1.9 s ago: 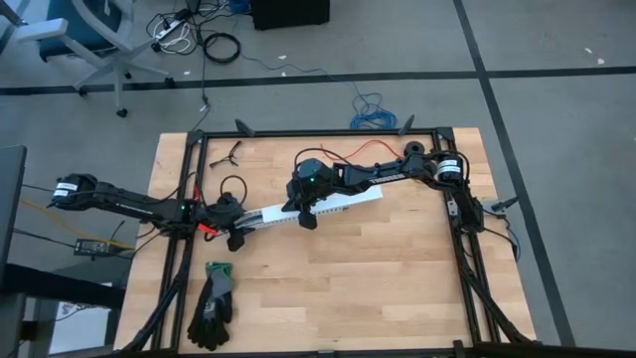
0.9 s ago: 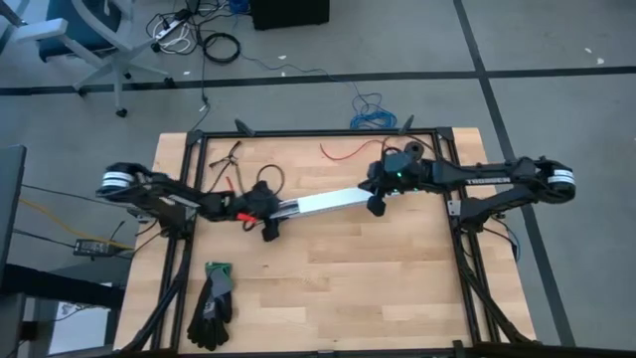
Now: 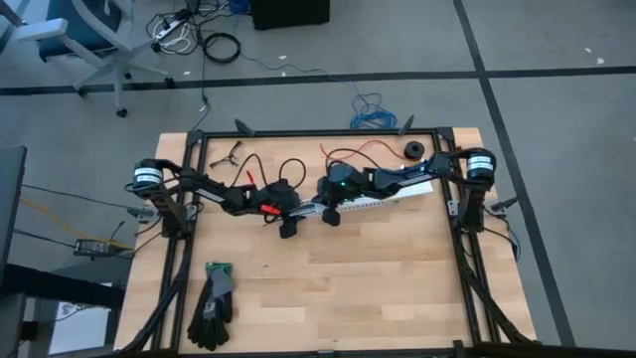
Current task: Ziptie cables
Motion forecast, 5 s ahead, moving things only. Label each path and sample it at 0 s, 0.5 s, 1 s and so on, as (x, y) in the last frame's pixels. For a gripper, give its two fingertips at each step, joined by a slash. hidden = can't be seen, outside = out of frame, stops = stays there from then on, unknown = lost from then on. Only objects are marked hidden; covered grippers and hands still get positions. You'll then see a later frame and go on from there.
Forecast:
robot's right gripper: (313, 202)/(313, 202) (325, 199)/(325, 199) (330, 198)/(330, 198) (329, 198)/(329, 198) (331, 199)/(331, 199) (323, 207)/(323, 207) (315, 202)/(315, 202) (311, 209)/(311, 209) (315, 202)/(315, 202) (321, 199)/(321, 199) (322, 199)/(322, 199)

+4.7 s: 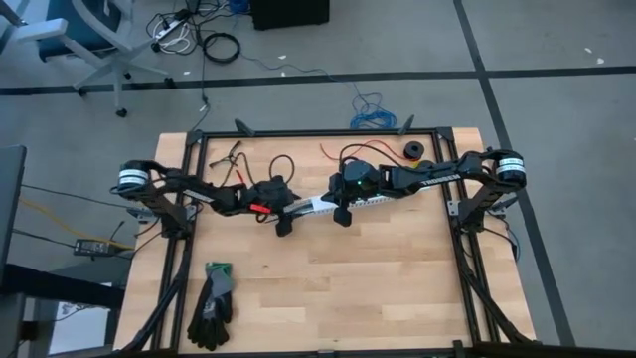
robot's right gripper: (321, 199)/(321, 199) (321, 199)/(321, 199) (322, 199)/(322, 199) (331, 200)/(331, 200) (303, 207)/(303, 207) (325, 198)/(325, 198) (327, 198)/(327, 198) (327, 199)/(327, 199) (333, 197)/(333, 197) (307, 203)/(307, 203) (310, 201)/(310, 201)

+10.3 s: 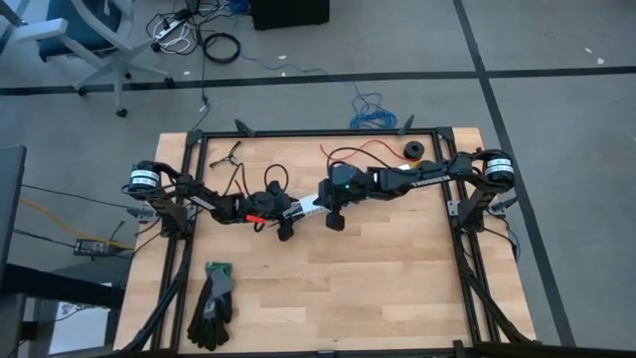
robot's right gripper: (312, 204)/(312, 204) (321, 206)/(321, 206) (321, 205)/(321, 205) (321, 205)/(321, 205) (321, 205)/(321, 205) (320, 201)/(320, 201) (296, 209)/(296, 209) (322, 200)/(322, 200) (300, 199)/(300, 199) (317, 198)/(317, 198) (317, 198)/(317, 198)

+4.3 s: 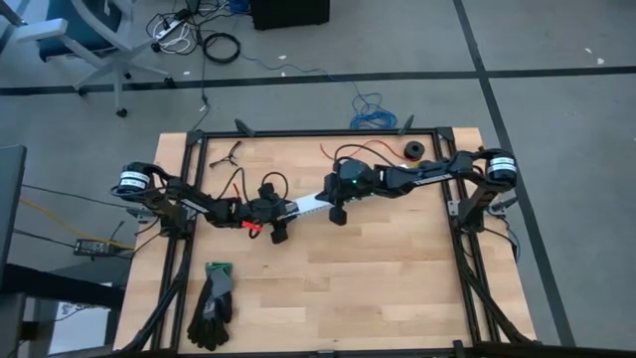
robot's right gripper: (314, 198)/(314, 198) (317, 198)/(317, 198) (322, 195)/(322, 195) (322, 202)/(322, 202) (304, 197)/(304, 197) (306, 195)/(306, 195) (307, 195)/(307, 195) (308, 196)/(308, 196) (318, 194)/(318, 194) (355, 183)/(355, 183) (325, 191)/(325, 191)

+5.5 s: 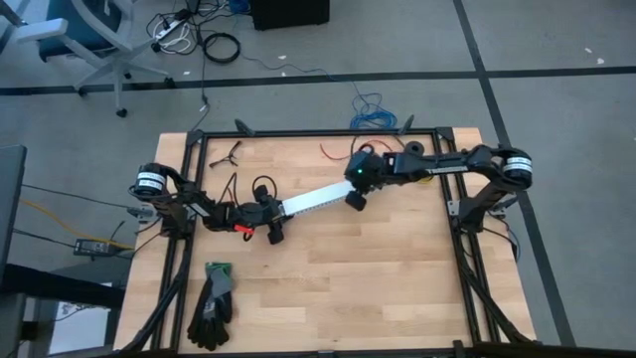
robot's right gripper: (352, 183)/(352, 183) (317, 193)/(317, 193) (323, 189)/(323, 189) (338, 186)/(338, 186) (338, 185)/(338, 185) (335, 192)/(335, 192) (335, 186)/(335, 186) (353, 188)/(353, 188) (363, 187)/(363, 187) (348, 184)/(348, 184) (366, 189)/(366, 189)

